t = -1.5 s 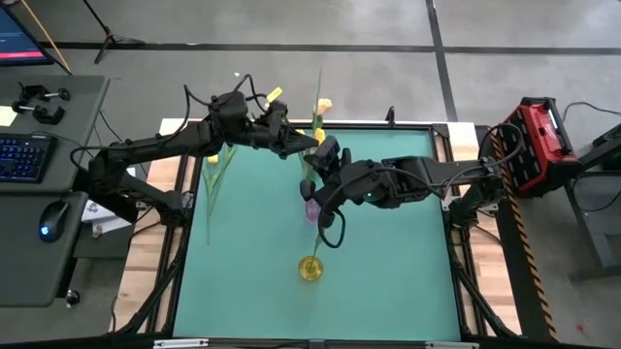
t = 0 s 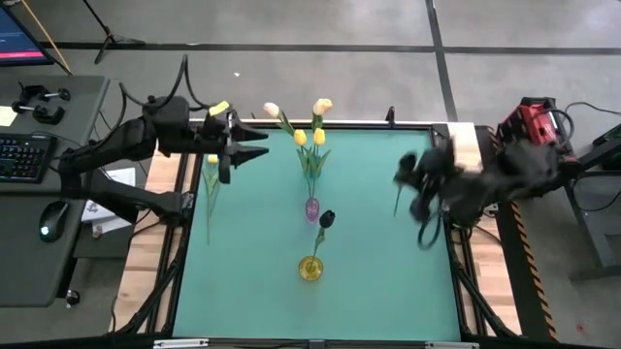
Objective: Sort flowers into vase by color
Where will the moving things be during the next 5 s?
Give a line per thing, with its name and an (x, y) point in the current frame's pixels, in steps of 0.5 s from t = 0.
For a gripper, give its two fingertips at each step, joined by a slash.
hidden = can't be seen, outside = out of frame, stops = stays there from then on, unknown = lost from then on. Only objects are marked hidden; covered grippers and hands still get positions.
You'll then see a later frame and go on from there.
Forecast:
black tulip: (403, 180) (373, 208) (344, 235) (337, 240) (335, 239) (331, 237) stops
robot's left gripper: (268, 136)/(269, 148) (285, 158)/(284, 169) (277, 152)/(275, 164) (274, 148)/(272, 160) stops
robot's right gripper: (397, 175)/(397, 175) (354, 261)/(354, 261) (333, 240)/(333, 240) (334, 238)/(334, 238) (333, 240)/(333, 240) (330, 239)/(330, 239) (322, 237)/(322, 237) stops

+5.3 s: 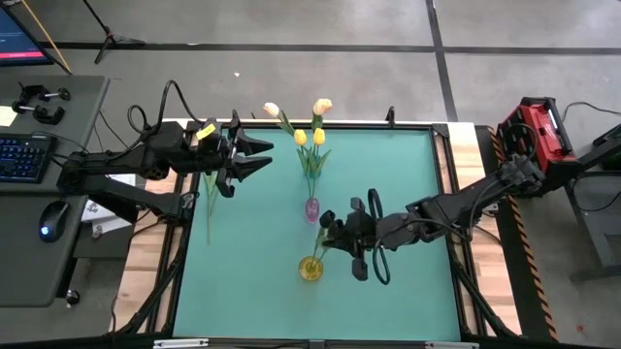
black tulip: (327, 241) (337, 254) stops
black tulip: (223, 169) (223, 169) (223, 169) (223, 169) (223, 169) (223, 167) (229, 151) (244, 151) (270, 184) (299, 219) (306, 224)
robot's left gripper: (274, 146)/(272, 158) (274, 146)/(272, 158) (274, 145)/(273, 157) (240, 165)/(249, 169) (226, 153)/(236, 154) (220, 157)/(229, 159) (233, 148)/(233, 148) (238, 134)/(238, 134) (271, 173)/(271, 173) (301, 227)/(301, 227) (310, 230)/(310, 230)
robot's right gripper: (323, 242)/(323, 242) (323, 251)/(324, 229) (340, 213)/(343, 189) (353, 184)/(365, 166) (346, 189)/(359, 173) (345, 191)/(358, 176) (345, 196)/(356, 180) stops

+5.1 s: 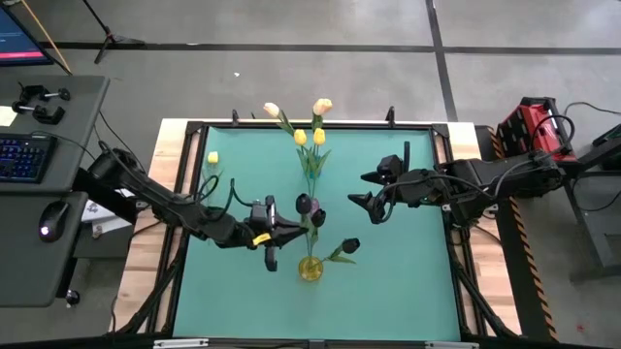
black tulip: (307, 224) (306, 233) (303, 249) (295, 249) (288, 248) stops
yellow tulip: (211, 191) (211, 191) (211, 191) (211, 191) (211, 191) (211, 191) (211, 191) (212, 190) (226, 174) (245, 159) (266, 159)
robot's left gripper: (308, 229)/(308, 229) (307, 235)/(307, 236) (307, 245)/(305, 256) (290, 229)/(287, 246) (253, 161)/(258, 170) (210, 164)/(222, 169) (207, 169)/(219, 172) (204, 184)/(216, 184) (219, 179)/(220, 180) (247, 151)/(247, 151) (265, 161)/(265, 161)

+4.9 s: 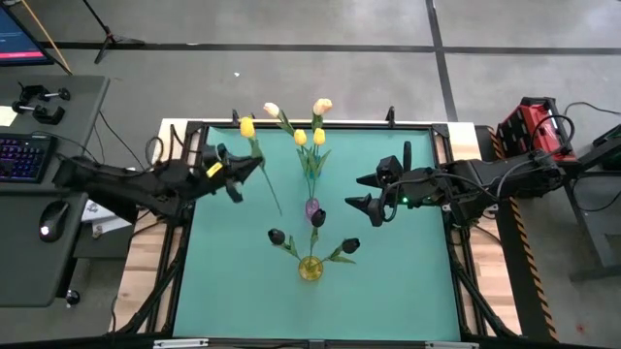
yellow tulip: (260, 158) (292, 164) (305, 162) (308, 171) (304, 181) (298, 185) (293, 185) stops
robot's left gripper: (261, 156)/(261, 156) (294, 165)/(294, 165) (307, 164)/(307, 164) (311, 173)/(311, 173) (308, 177)/(311, 187) (285, 173)/(288, 189) (267, 164)/(269, 181) (265, 162)/(267, 179) (265, 162)/(267, 179) (260, 161)/(261, 177) (256, 183)/(256, 184)
robot's right gripper: (346, 199)/(356, 182) (346, 199)/(356, 182) (346, 199)/(356, 182) (346, 199)/(356, 182) (346, 200)/(356, 183) (346, 201)/(356, 184) (347, 203)/(356, 185) (351, 210)/(358, 191) (352, 213)/(359, 195) (354, 213)/(359, 197) (368, 222)/(368, 220)

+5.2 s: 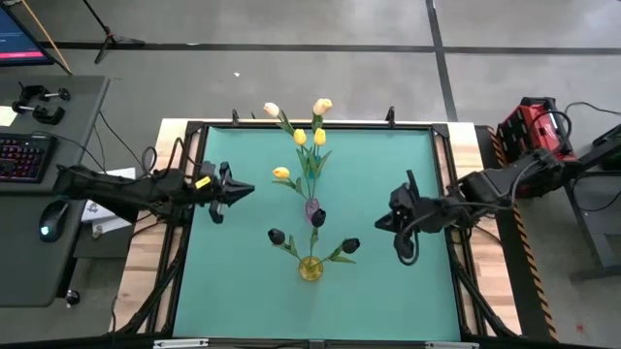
robot's left gripper: (255, 189)/(255, 189) (247, 190)/(247, 190) (243, 188)/(243, 188) (245, 191)/(245, 191) (245, 191)/(245, 191) (244, 192)/(244, 192) stops
robot's right gripper: (374, 226)/(374, 225) (386, 232)/(386, 232) (364, 218)/(364, 218) (364, 214)/(364, 214) (382, 216)/(382, 216) (386, 219)/(386, 219) (381, 218)/(381, 218) (383, 221)/(383, 221) (386, 204)/(386, 204) (393, 186)/(393, 186) (393, 186)/(393, 186)

